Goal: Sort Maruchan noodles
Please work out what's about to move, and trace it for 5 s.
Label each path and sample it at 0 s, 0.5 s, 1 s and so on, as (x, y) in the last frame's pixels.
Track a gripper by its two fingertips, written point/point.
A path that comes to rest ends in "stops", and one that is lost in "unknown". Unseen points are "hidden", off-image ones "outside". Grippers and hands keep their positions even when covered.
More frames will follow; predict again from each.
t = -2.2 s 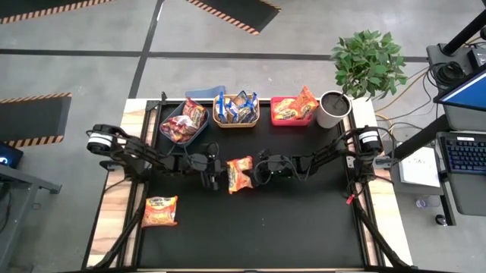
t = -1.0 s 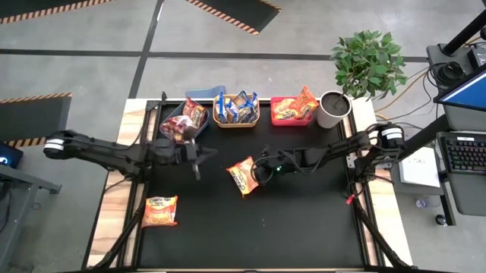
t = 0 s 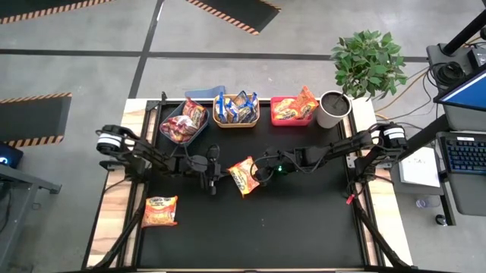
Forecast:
orange Maruchan noodle packet: (245, 176) (245, 176) (245, 175) (245, 175) (245, 176) (245, 176) (244, 177) (248, 170) (261, 143) (276, 107) (276, 102)
left gripper: (230, 173)/(230, 174) (231, 173)/(231, 174) (230, 172)/(230, 173) (229, 171)/(229, 173) (229, 171)/(229, 173) (229, 171)/(229, 173) (229, 171)/(229, 173) (223, 166)/(223, 167) (219, 147)/(219, 149) (219, 123)/(219, 124) (217, 121)/(218, 122)
right gripper: (254, 173)/(257, 179) (254, 173)/(257, 179) (254, 173)/(256, 179) (254, 173)/(256, 179) (248, 174)/(253, 180) (243, 175)/(250, 181) (242, 175)/(246, 179) (247, 167)/(250, 170) (258, 143)/(261, 146) (271, 112)/(273, 114) (273, 105)/(276, 108)

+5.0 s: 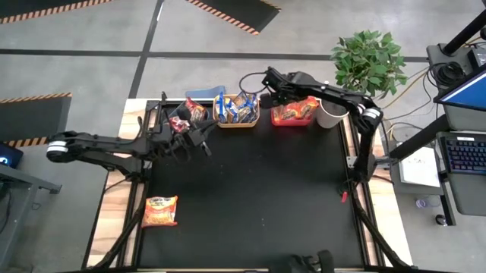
left gripper: (217, 121)/(218, 122) (216, 123)/(217, 124) (216, 123)/(217, 124) (216, 123)/(217, 124) (217, 123)/(218, 125) (217, 125)/(218, 126) (218, 126)/(219, 127) (221, 136)/(221, 138) (200, 165)/(195, 168) (182, 188)/(173, 195) (178, 197)/(171, 207)
right gripper: (273, 105)/(276, 108) (273, 106)/(276, 108) (271, 105)/(276, 107) (269, 105)/(278, 106) (272, 108)/(280, 110) (278, 113)/(284, 116) (284, 119)/(289, 122) (280, 117)/(288, 122) (286, 123)/(291, 128) (288, 132)/(289, 138) (287, 135)/(287, 139)

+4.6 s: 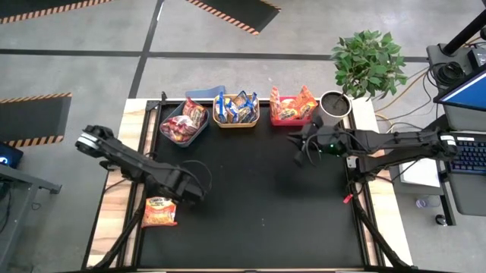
orange Maruchan noodle packet: (159, 212) (159, 212) (159, 212) (174, 200) (194, 183) (198, 180) (206, 181) (225, 183) stops
left gripper: (179, 193)/(169, 200) (178, 199)/(172, 209) (175, 203)/(172, 208) (187, 194)/(185, 198) (205, 180)/(203, 184) (198, 178)/(196, 182) (197, 179)/(195, 182) (214, 180)/(212, 183) (219, 176)/(218, 179) (216, 178)/(216, 180) (220, 181)/(219, 183)
right gripper: (288, 134)/(288, 140) (286, 136)/(286, 139) (286, 136)/(286, 139) (287, 142)/(287, 145) (288, 151)/(288, 154) (289, 157)/(289, 160) (289, 159)/(289, 162) (289, 157)/(289, 160) (283, 157)/(283, 160) (261, 166)/(261, 169) (242, 174)/(243, 178)

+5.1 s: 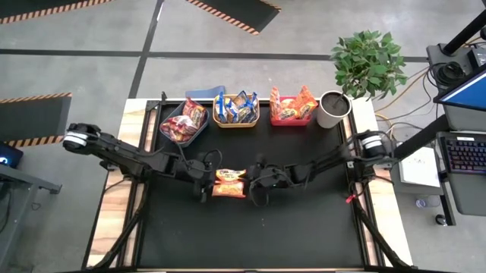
orange Maruchan noodle packet: (229, 184) (229, 184) (229, 184) (229, 184) (228, 183) (228, 183) (229, 181) (238, 159) (270, 111) (287, 93) (290, 98)
left gripper: (221, 182)/(220, 184) (218, 186)/(218, 189) (220, 188)/(219, 191) (218, 188)/(218, 190) (218, 188)/(217, 190) (217, 188)/(217, 190) (215, 185)/(215, 187) (212, 158)/(212, 160) (202, 127)/(203, 128) (200, 120)/(200, 121) (200, 120)/(200, 121)
right gripper: (238, 176)/(240, 180) (245, 171)/(248, 180) (247, 172)/(250, 183) (240, 178)/(244, 186) (231, 184)/(237, 187) (228, 183)/(233, 185) (230, 182)/(234, 184) (240, 162)/(244, 164) (273, 120)/(276, 121) (287, 101)/(290, 101) (288, 103)/(292, 103)

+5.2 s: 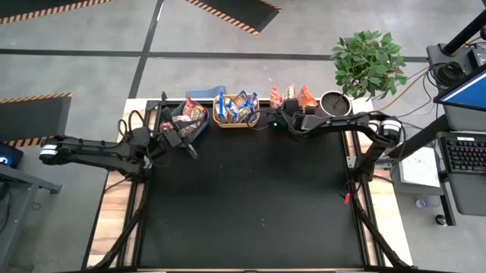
left gripper: (200, 120)/(200, 121) (200, 120)/(200, 121) (200, 120)/(200, 121) (200, 120)/(200, 121) (200, 120)/(200, 121) (200, 120)/(200, 121) (199, 122)/(200, 124) (196, 134)/(196, 136) (189, 138)/(189, 140) stops
right gripper: (288, 105)/(292, 105) (288, 105)/(295, 104) (288, 105)/(298, 104) (288, 105)/(298, 104) (288, 105)/(297, 104) (288, 106)/(296, 106) (286, 116)/(293, 116) (289, 131)/(291, 134) (299, 135)/(300, 137) (304, 137)/(305, 140) (307, 138)/(307, 140)

